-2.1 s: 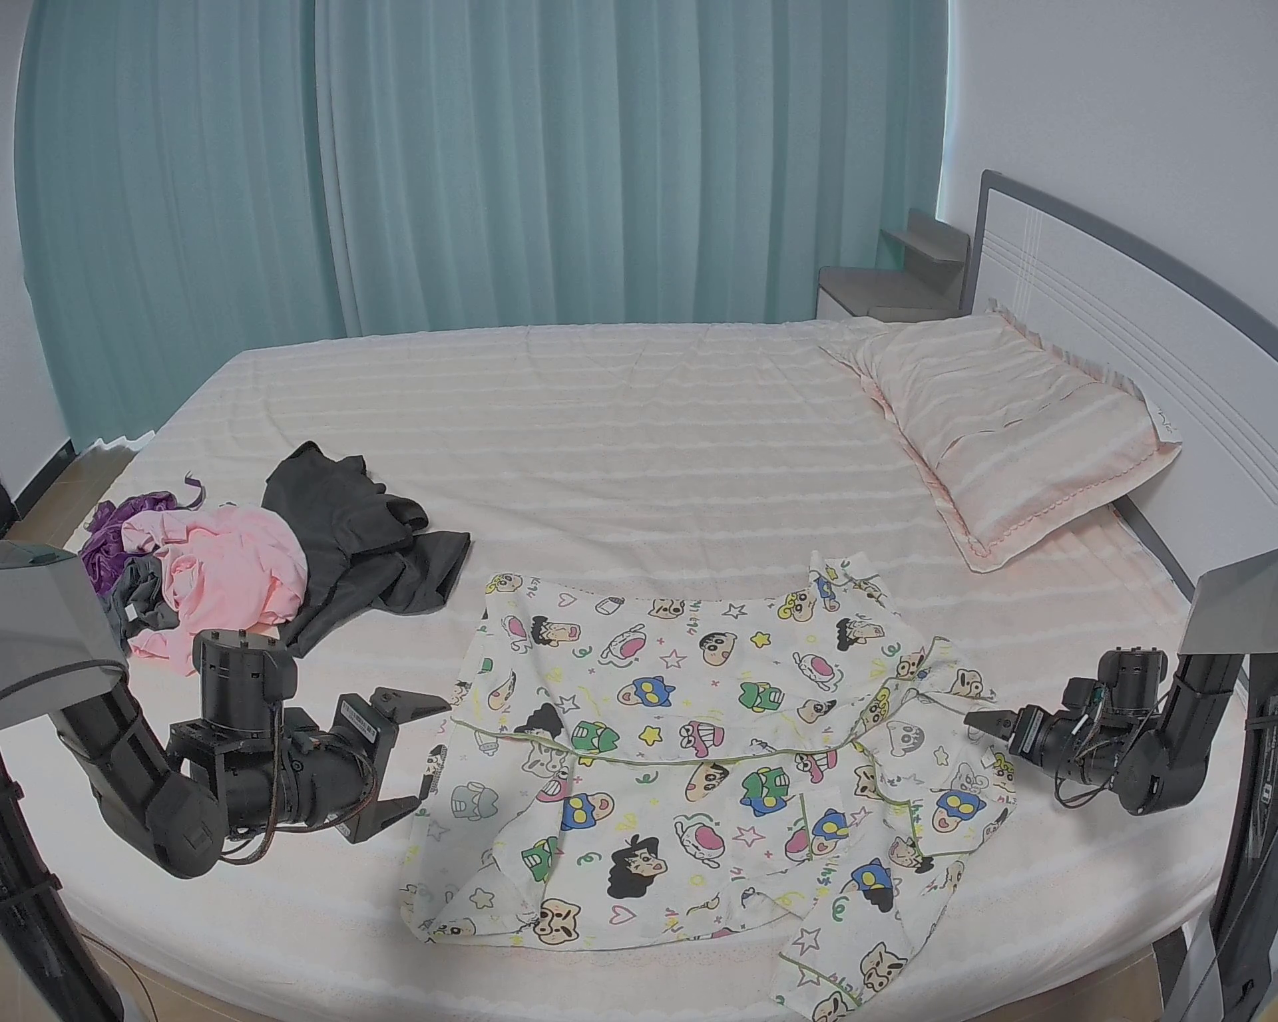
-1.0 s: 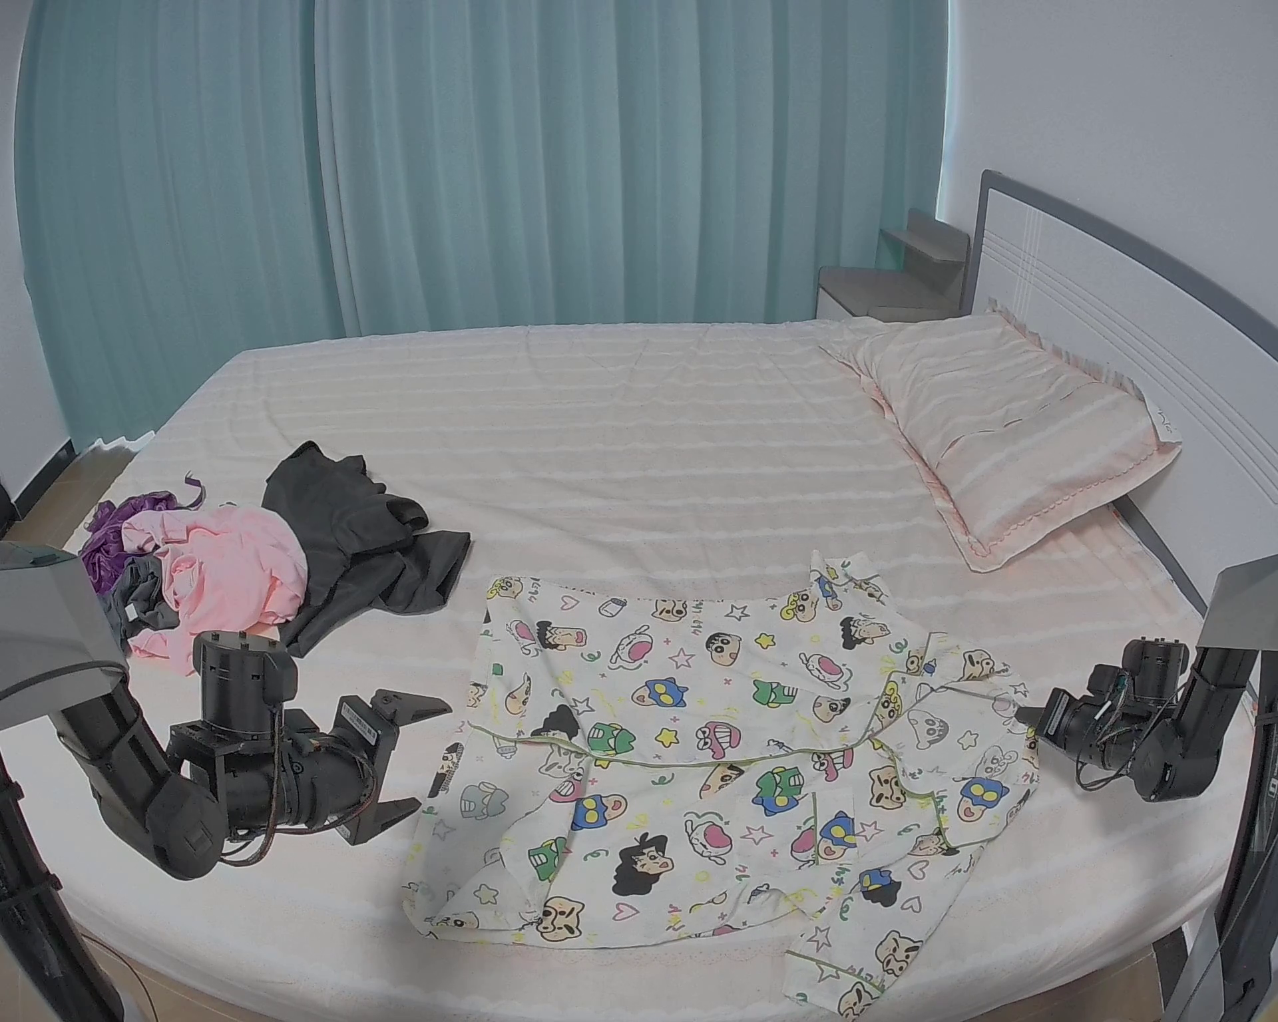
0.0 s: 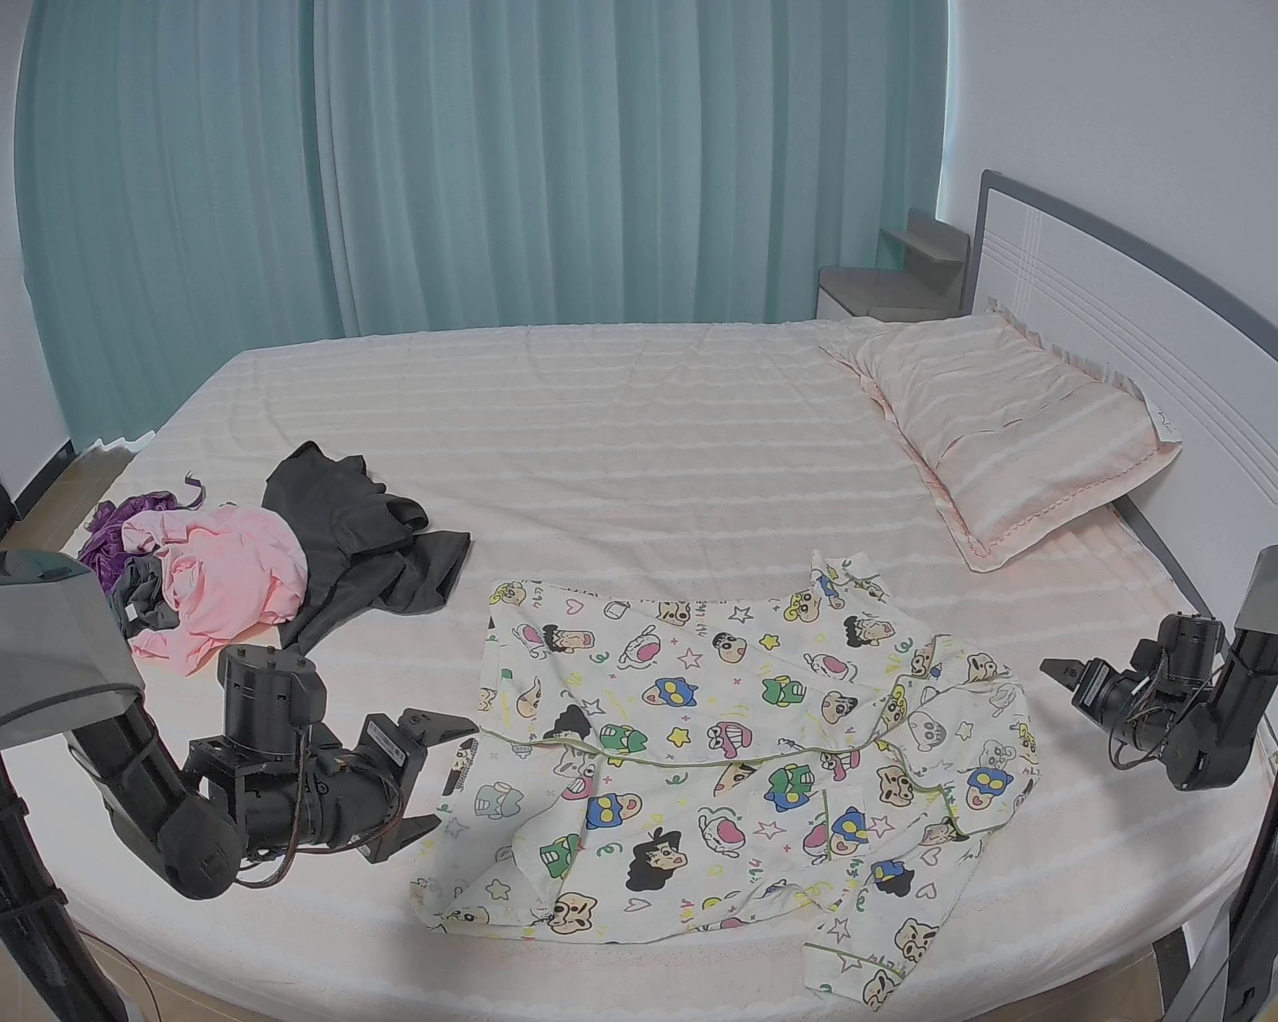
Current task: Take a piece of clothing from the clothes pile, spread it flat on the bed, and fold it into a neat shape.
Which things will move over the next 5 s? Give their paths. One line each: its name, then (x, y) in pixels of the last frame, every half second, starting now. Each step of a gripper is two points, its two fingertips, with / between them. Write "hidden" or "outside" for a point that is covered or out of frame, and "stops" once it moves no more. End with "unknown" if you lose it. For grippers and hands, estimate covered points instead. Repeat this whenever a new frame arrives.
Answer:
white cartoon-print pajama shirt: (735, 770) (735, 764) (733, 744) (733, 743) (733, 743) (731, 742) (726, 741) (723, 741) (723, 741) (723, 730) (722, 707)
robot's left gripper: (438, 816)/(473, 729) (457, 835)/(500, 752) (495, 817)/(558, 751) (516, 832)/(595, 782) (514, 826)/(595, 782) (497, 780)/(500, 778) (457, 724)/(459, 722) (461, 704)/(465, 701) (390, 720)/(447, 661) (382, 803)/(431, 729) (396, 861)/(454, 790)
robot's right gripper: (1044, 666)/(1089, 703) (1000, 700)/(1044, 750) (971, 725)/(1010, 783) (966, 728)/(1006, 785) (966, 727)/(1007, 784) (968, 724)/(1008, 782) (971, 720)/(1011, 778) (967, 724)/(1008, 781) (967, 729)/(1009, 786) (952, 750)/(999, 801) (932, 783)/(986, 827)

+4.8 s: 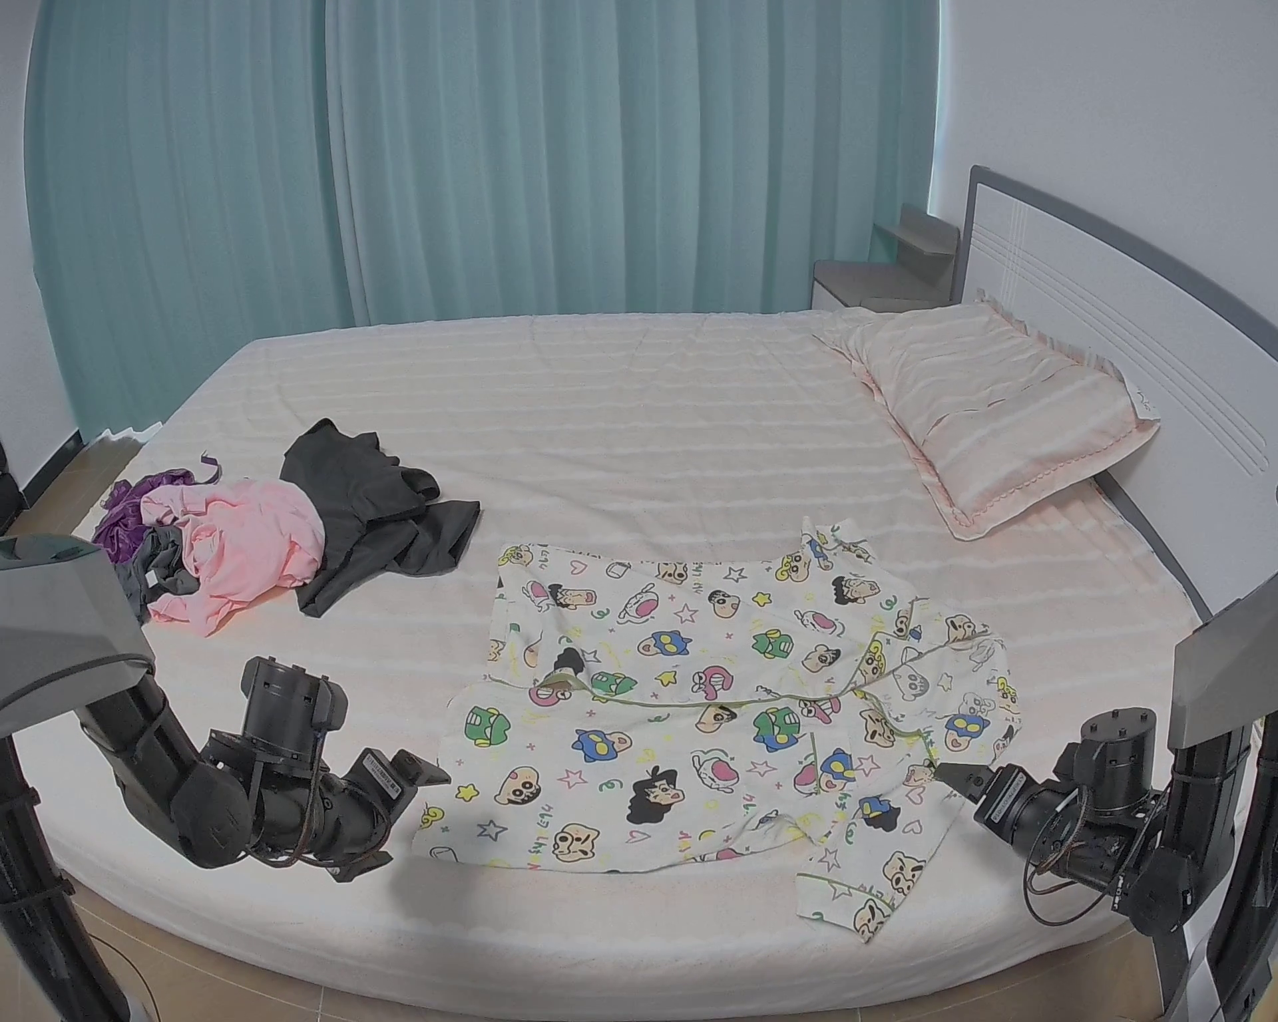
white cartoon-print pajama shirt: (723, 715) (721, 696) (719, 676) (721, 674) (726, 676) stops
robot's right gripper: (941, 770)/(994, 816) (891, 814)/(951, 851) (828, 831)/(894, 860) (872, 849)/(875, 850) (939, 843)/(943, 843) (944, 827)/(965, 826) (913, 832)/(995, 830) (926, 799)/(991, 818) (915, 804)/(963, 818) (952, 814)/(955, 815) (979, 806)/(982, 806)

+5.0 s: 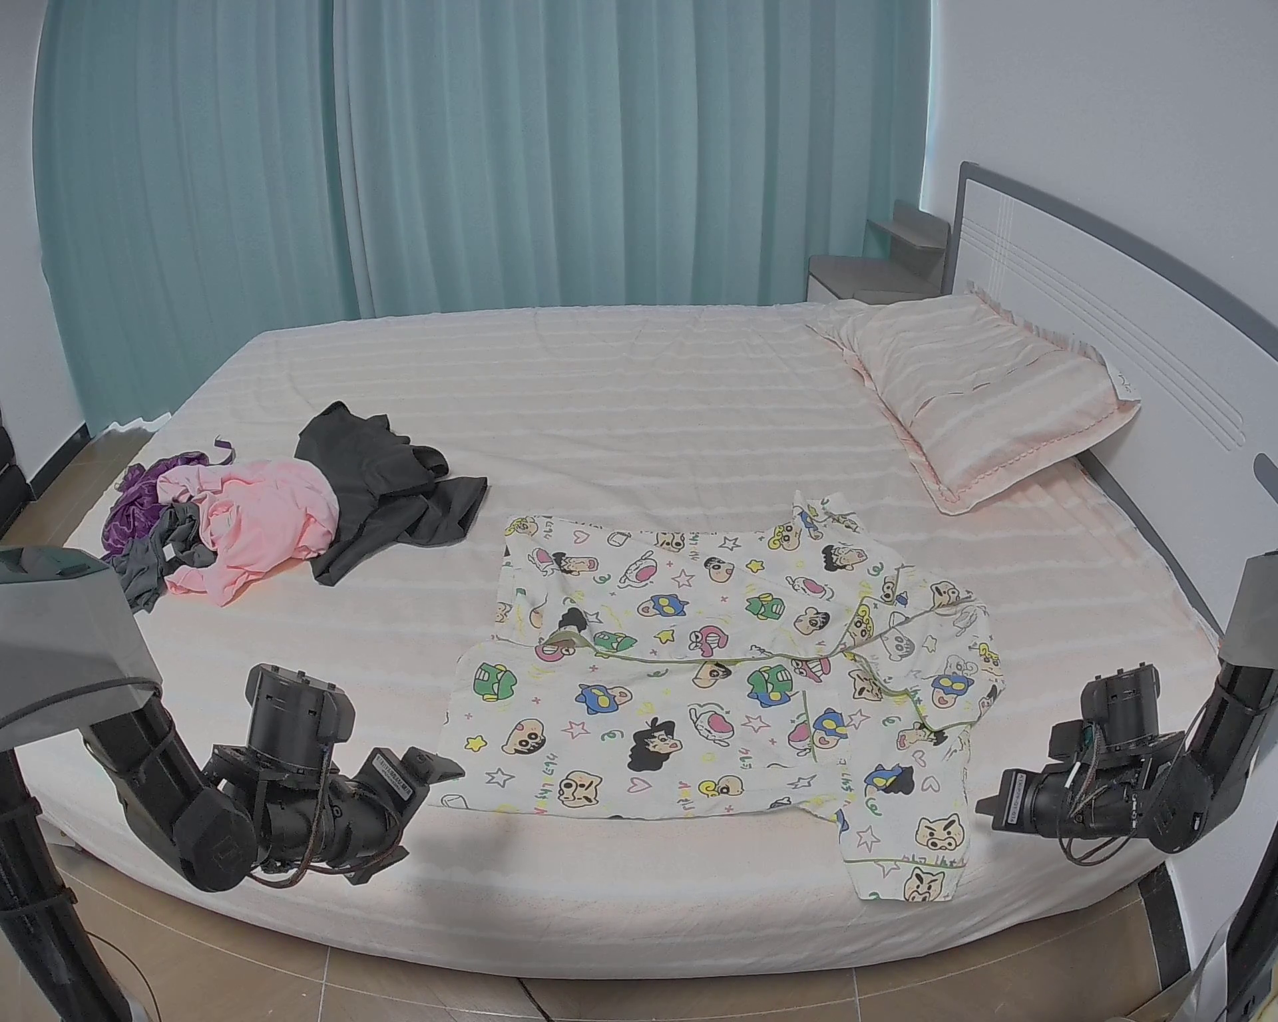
robot's left gripper: (406, 848)/(460, 773) (402, 849)/(456, 776) (402, 837)/(451, 761) (399, 817)/(441, 736) (397, 820)/(439, 739) (432, 813)/(488, 743) (437, 828)/(513, 784) (430, 813)/(511, 782) (441, 809)/(509, 783) (446, 821)/(450, 820) (418, 823)/(422, 822)
robot's right gripper: (979, 806)/(982, 806) (932, 780)/(990, 817) (928, 765)/(978, 813) (924, 770)/(975, 818) (923, 772)/(974, 819) (918, 774)/(971, 820) (916, 777)/(969, 822) (915, 776)/(968, 821) (919, 765)/(970, 811) (924, 793)/(982, 831) (935, 819)/(999, 848)

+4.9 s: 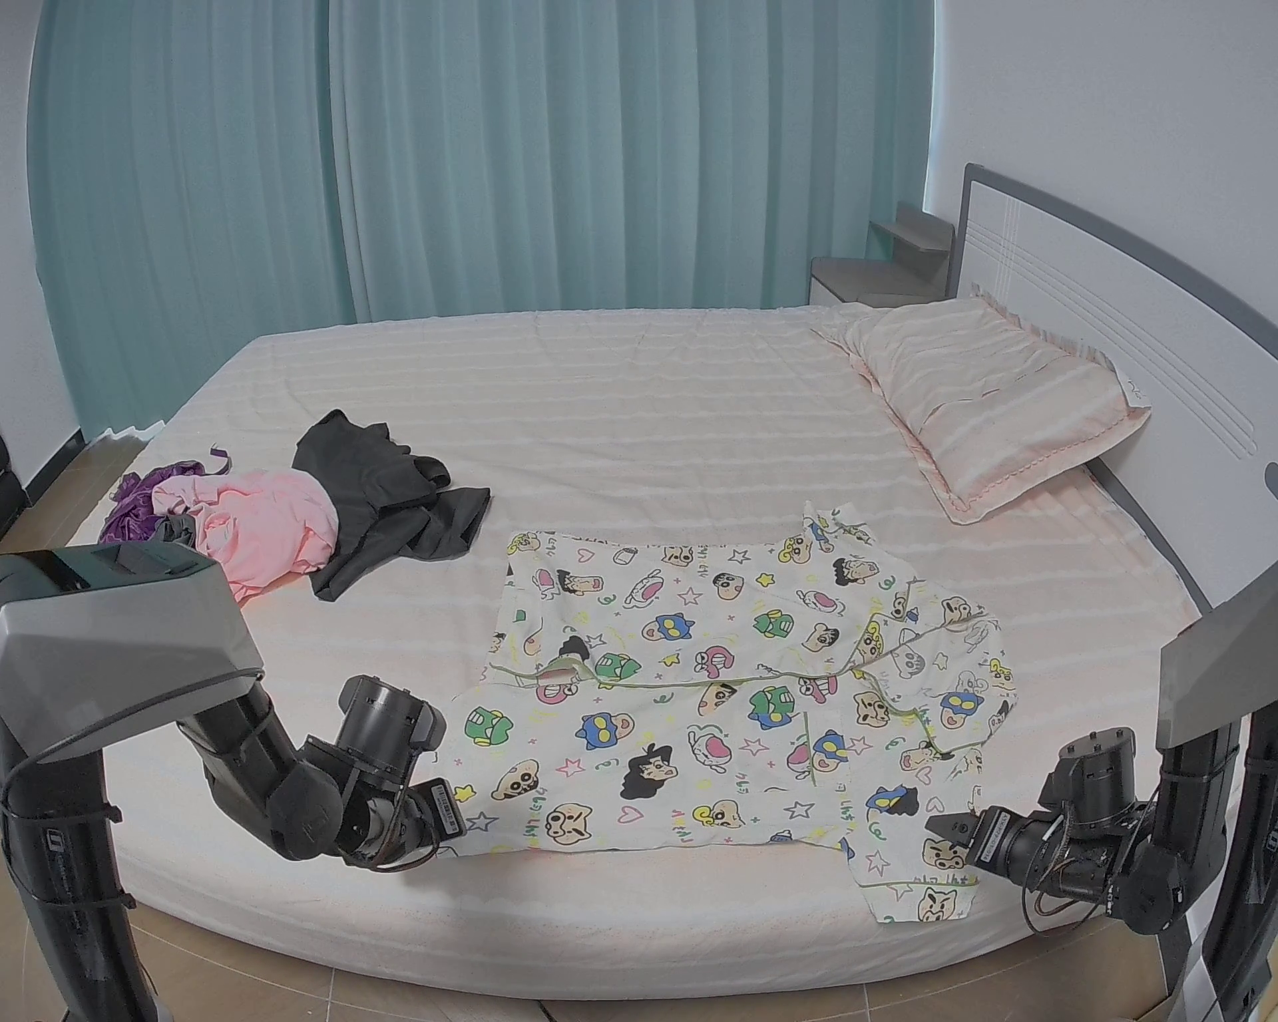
white cartoon-print pajama shirt: (729, 703) (712, 708) (710, 709) (711, 709) (711, 709) (711, 709) (715, 710) (716, 712) (717, 725) stops
robot's left gripper: (423, 825)/(427, 824) (394, 832)/(399, 831) (398, 809)/(402, 808) (411, 788)/(414, 787) (415, 781)/(419, 780) (414, 783)/(418, 782) (411, 798)/(415, 797) (402, 814)/(406, 812) (397, 838)/(401, 837) (378, 867)/(425, 857) (360, 866)/(450, 831)
robot's right gripper: (932, 822)/(998, 851) (935, 834)/(998, 863) (911, 858)/(979, 870) (904, 891)/(970, 885) (897, 897)/(959, 892) (940, 889)/(943, 889) (965, 893)/(968, 892) (979, 895)/(982, 895) (984, 911)/(987, 910) (978, 918)/(995, 913) (973, 892)/(1029, 885)

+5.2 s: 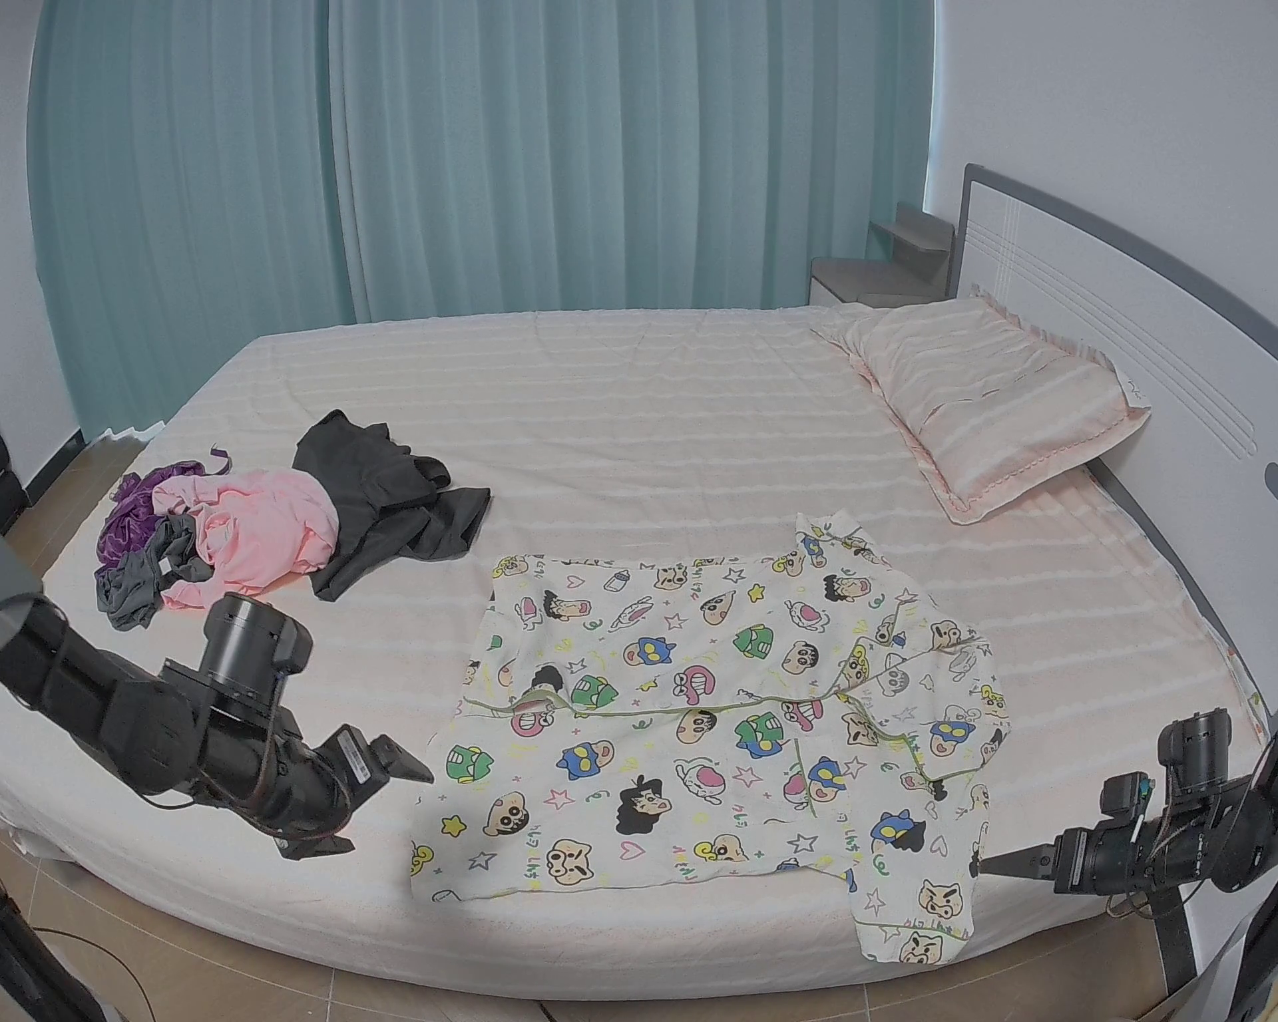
white cartoon-print pajama shirt: (719, 733) (719, 774) (719, 804) (676, 810) (659, 827) stops
robot's left gripper: (353, 844)/(429, 781) (354, 822)/(413, 736) (370, 821)/(425, 735) (387, 829)/(441, 742) (393, 831)/(443, 740) (394, 839)/(444, 749) (396, 844)/(448, 756) stops
robot's right gripper: (982, 867)/(1035, 873) (997, 832)/(1046, 845) (994, 781)/(1040, 805) (957, 697)/(1009, 725) (908, 647)/(966, 675) (859, 609)/(921, 637) (832, 615)/(899, 638) (834, 626)/(890, 642) (872, 626)/(875, 627) (901, 610)/(904, 611) (912, 607)/(915, 608)

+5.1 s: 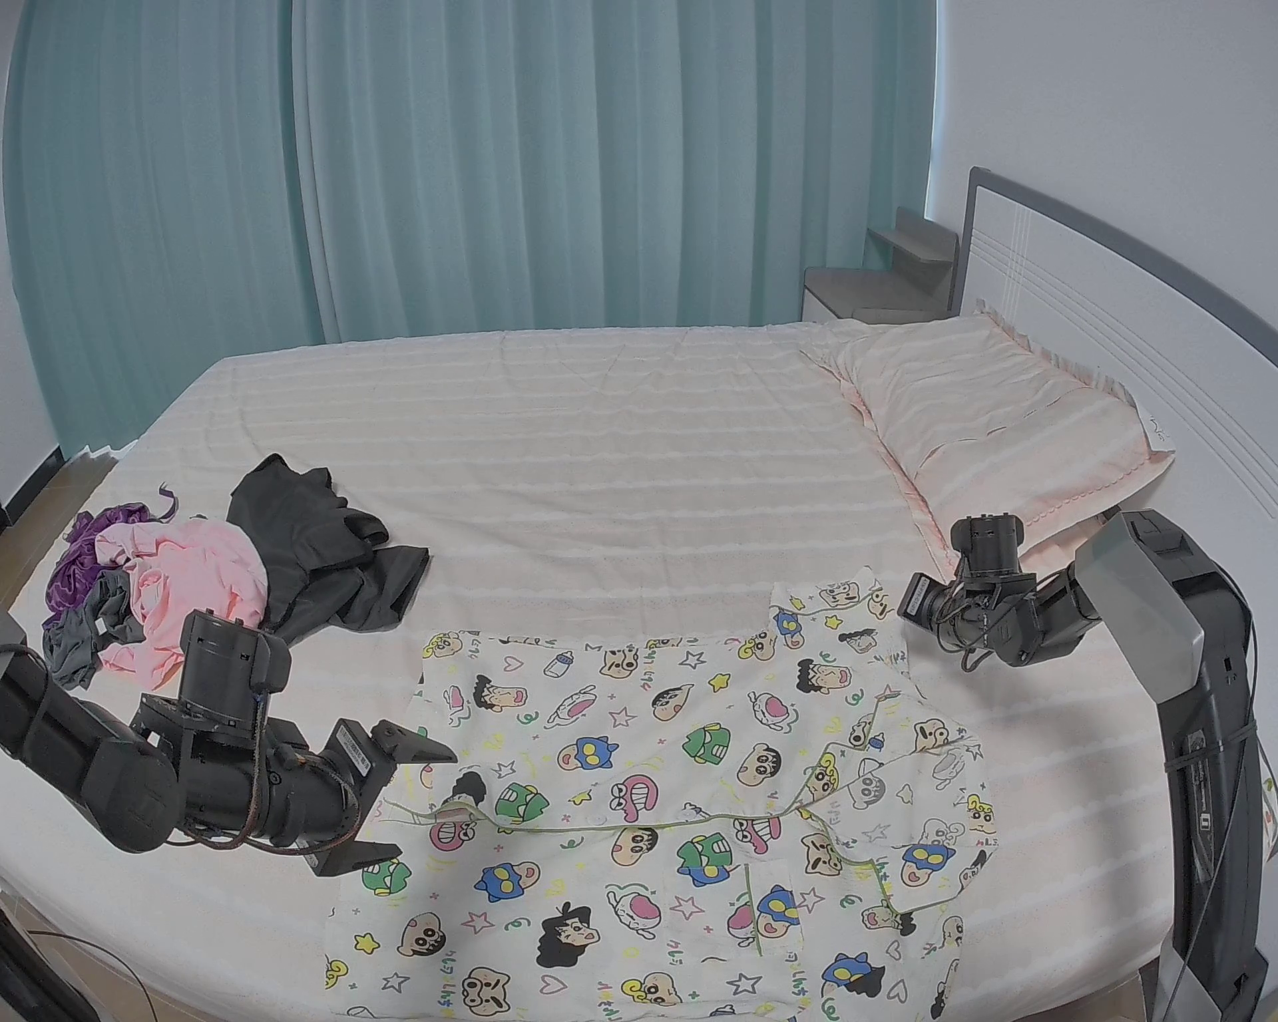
white cartoon-print pajama shirt: (663, 832) (663, 832) (663, 832) (663, 832) (663, 832) (663, 832) (672, 832) (681, 832) (684, 822) (686, 809) (687, 796)
robot's right gripper: (909, 606)/(919, 612) (853, 589)/(910, 625) (880, 606)/(882, 608) (894, 589)/(897, 592) (899, 577)/(953, 619) (926, 644)/(984, 689) (933, 639)/(991, 691) (929, 637)/(987, 690) (929, 635)/(986, 690) (927, 637)/(983, 693) (930, 654)/(984, 712)

